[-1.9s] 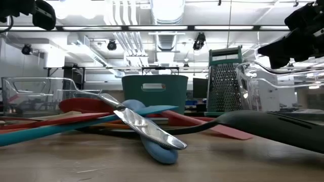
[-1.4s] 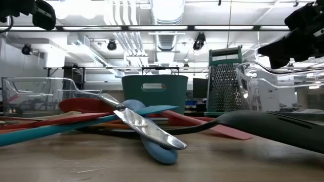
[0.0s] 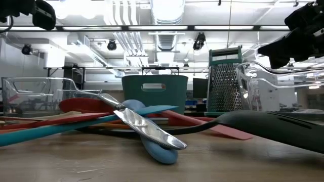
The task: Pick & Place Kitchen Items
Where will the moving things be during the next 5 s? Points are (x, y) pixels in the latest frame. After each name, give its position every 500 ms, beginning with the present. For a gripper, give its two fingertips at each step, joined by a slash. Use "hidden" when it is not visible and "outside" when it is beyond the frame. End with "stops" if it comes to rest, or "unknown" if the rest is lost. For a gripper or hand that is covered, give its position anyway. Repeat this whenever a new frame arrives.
robot's left gripper: outside outside outside outside (65, 9)/outside (44, 15)/(34, 4) (7, 28)/outside outside (25, 78)/(6, 75) (53, 89)/(33, 89) (62, 101)/(43, 102)

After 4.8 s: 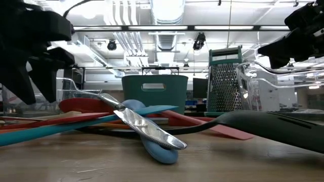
small cream-handled knife: (42, 117) (40, 118) (39, 119) (37, 120) (36, 120) (35, 94) (40, 70) (53, 55) (59, 60) (55, 79) (52, 98)
silver table knife: (142, 123) (142, 123) (142, 123) (142, 123) (142, 123) (139, 123) (137, 125) (136, 128) stops
robot's left gripper: (59, 94)/(40, 95) (60, 111)/(40, 113) (57, 120)/(37, 122) (57, 121)/(48, 122) (50, 120)/(45, 121) (44, 97)/(40, 96) (38, 68)/(34, 67) (78, 43)/(78, 43) (75, 55)/(77, 56) (73, 78)/(75, 79) (72, 90)/(73, 90)

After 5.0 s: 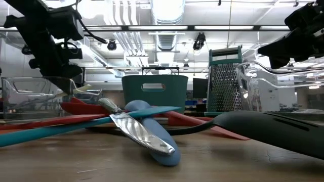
small cream-handled knife: (52, 98) (47, 115) stops
robot's left gripper: (72, 90)/(73, 90) (70, 89)/(75, 91) (90, 65)/(93, 63) (97, 32)/(95, 24) (74, 28)/(63, 18) (38, 74)/(21, 71) outside outside outside outside outside

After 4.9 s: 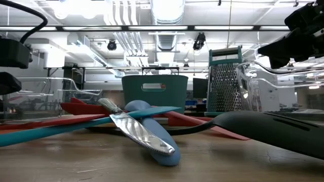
long cream-handled knife: (20, 123) (19, 121) (12, 107) (10, 88) (11, 77) (11, 65) (28, 49) (47, 41) (50, 55) (55, 73) (55, 84)
robot's left gripper: outside outside outside outside outside outside outside (51, 38)/(51, 38) (55, 58)/(57, 58) (58, 75)/(61, 75) (56, 85)/(60, 86)

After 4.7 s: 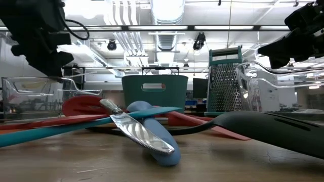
long cream-handled knife: (57, 79) (55, 87) (57, 93) (58, 94) (57, 105) (57, 117) stops
robot's left gripper: (61, 79)/(64, 80) (59, 87)/(62, 88) (61, 92)/(64, 93) (62, 93)/(65, 95) (60, 94)/(65, 96) (66, 87)/(70, 89) (68, 77)/(72, 80) (77, 64)/(80, 65) (83, 46)/(86, 45) (90, 17)/(89, 12) (86, 11)/(83, 4)

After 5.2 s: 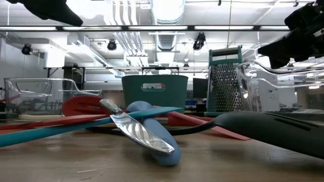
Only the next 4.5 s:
wide-bladed knife: hidden hidden hidden hidden hidden hidden (29, 122) (30, 121) (34, 113) (40, 102)
silver table knife: (136, 128) (136, 128) (136, 128) (136, 128) (136, 128) (137, 129) (138, 130) (138, 134) (138, 137) (138, 142)
blue serving spoon: (154, 133) (154, 133) (154, 133) (154, 133) (154, 133) (157, 135) (160, 136) (165, 137) (168, 137) (170, 140)
black slotted spatula: (235, 129) (235, 129) (235, 129) (235, 129) (235, 129) (239, 129) (242, 129) (245, 129) stops
robot's left gripper: (82, 13)/(78, 5) (70, 17)/(60, 8) (55, 39)/(41, 31) (34, 88)/(1, 85) (14, 115)/outside (12, 117)/outside (1, 120)/outside (2, 117)/outside (8, 109)/(6, 110) (14, 89)/(14, 89)

